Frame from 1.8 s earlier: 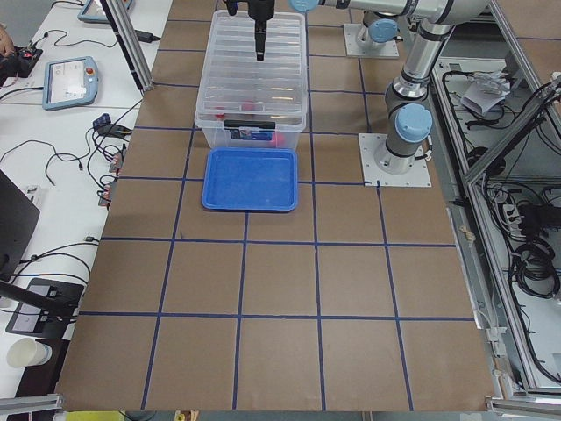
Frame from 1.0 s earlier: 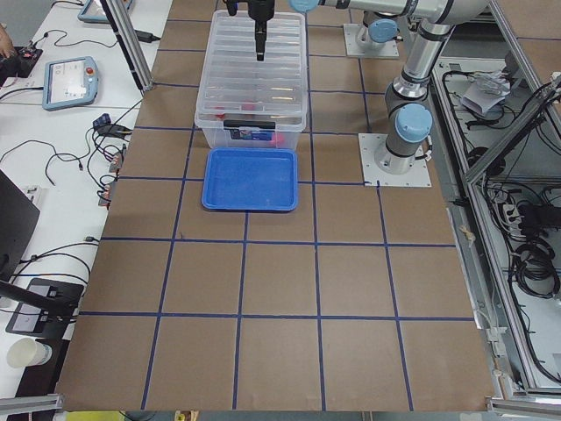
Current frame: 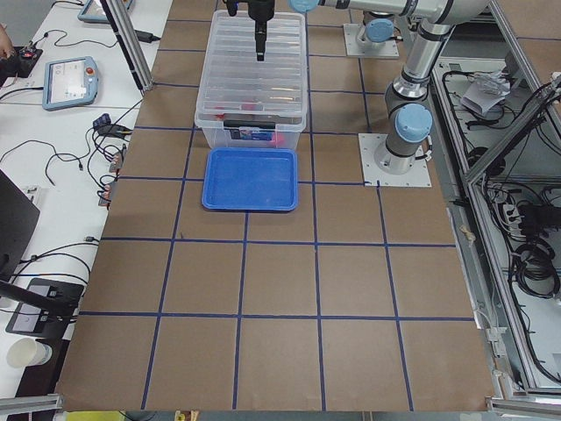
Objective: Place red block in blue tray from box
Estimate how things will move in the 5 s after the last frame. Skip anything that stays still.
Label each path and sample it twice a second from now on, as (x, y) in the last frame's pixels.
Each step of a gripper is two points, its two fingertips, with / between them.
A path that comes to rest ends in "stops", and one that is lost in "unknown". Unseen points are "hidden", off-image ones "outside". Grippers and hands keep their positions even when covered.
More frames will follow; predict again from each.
clear plastic box lid: (254, 62) (254, 62) (254, 62) (254, 62) (254, 62) (254, 62) (255, 57) (256, 48) (257, 39) (258, 32) (259, 27)
robot's left gripper: (260, 61)/(261, 44) (260, 61)/(261, 44) (260, 61)/(261, 44) (260, 61)/(261, 44) (260, 61)/(261, 44) (261, 61)/(262, 44) (259, 68)/(260, 51) (259, 69)/(260, 52) (250, 75)/(255, 58) (243, 95)/(246, 78) (250, 113)/(248, 97)
robot's right gripper: outside (258, 2)/outside (257, 12)/(262, 1) (257, 17)/(261, 5) (258, 18)/(262, 6) (258, 18)/(262, 6) (258, 16)/(262, 3) (259, 9)/outside outside outside outside

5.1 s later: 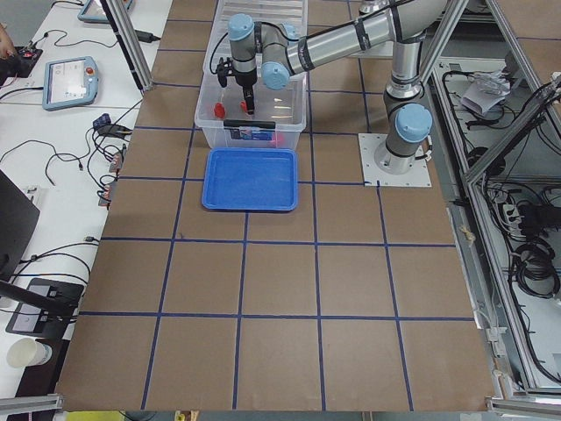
red block: hidden hidden hidden hidden hidden (247, 108) (245, 101) (247, 133) (250, 168) (251, 178) (251, 180)
robot's left gripper: (251, 114)/(248, 97) (251, 125)/(250, 109) (256, 134)/(254, 117) (253, 136)/(251, 122) (249, 129)/(248, 122) (244, 108)/(244, 101) (243, 106)/(242, 99) (243, 158)/(243, 150) (248, 181)/(248, 173) (246, 181)/(247, 163) (240, 140)/(240, 118)

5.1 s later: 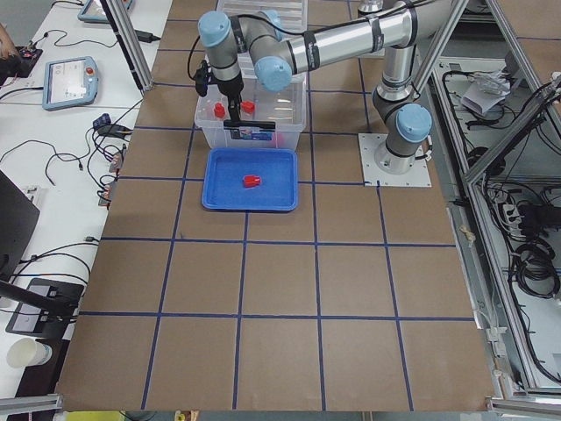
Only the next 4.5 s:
clear plastic box lid: (259, 27) (257, 38) (256, 48) (255, 55) (254, 60) (254, 62) stops
robot's left gripper: (240, 127)/(239, 106) (252, 80)/(252, 62) (257, 71)/(258, 52) (257, 69)/(258, 52) (259, 69)/(260, 52) (260, 73)/(261, 56) stops
robot's right gripper: outside outside (258, 3)/outside (258, 9)/outside (257, 11)/outside (257, 13)/outside outside outside outside outside

